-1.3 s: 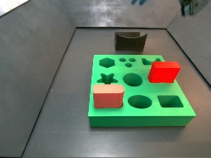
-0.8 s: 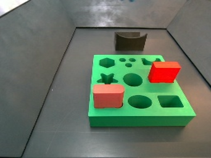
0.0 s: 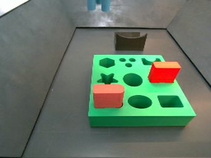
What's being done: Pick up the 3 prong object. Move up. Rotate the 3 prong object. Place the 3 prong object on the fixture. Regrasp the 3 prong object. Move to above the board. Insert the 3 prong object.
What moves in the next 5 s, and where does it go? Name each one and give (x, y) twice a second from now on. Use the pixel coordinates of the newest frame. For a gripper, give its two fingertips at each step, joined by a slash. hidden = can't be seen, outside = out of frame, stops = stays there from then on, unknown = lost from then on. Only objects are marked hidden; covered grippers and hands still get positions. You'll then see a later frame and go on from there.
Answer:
blue three-prong object: (99, 2) (101, 3) (113, 4) (128, 4) (134, 6) (131, 10) (129, 18) (128, 26) (128, 32) (128, 34) (128, 37)
gripper: outside outside outside outside outside outside (136, 10)/(125, 6) (135, 20)/(125, 16) (135, 29)/(126, 24) (136, 31)/(127, 27) (134, 34)/(125, 29)

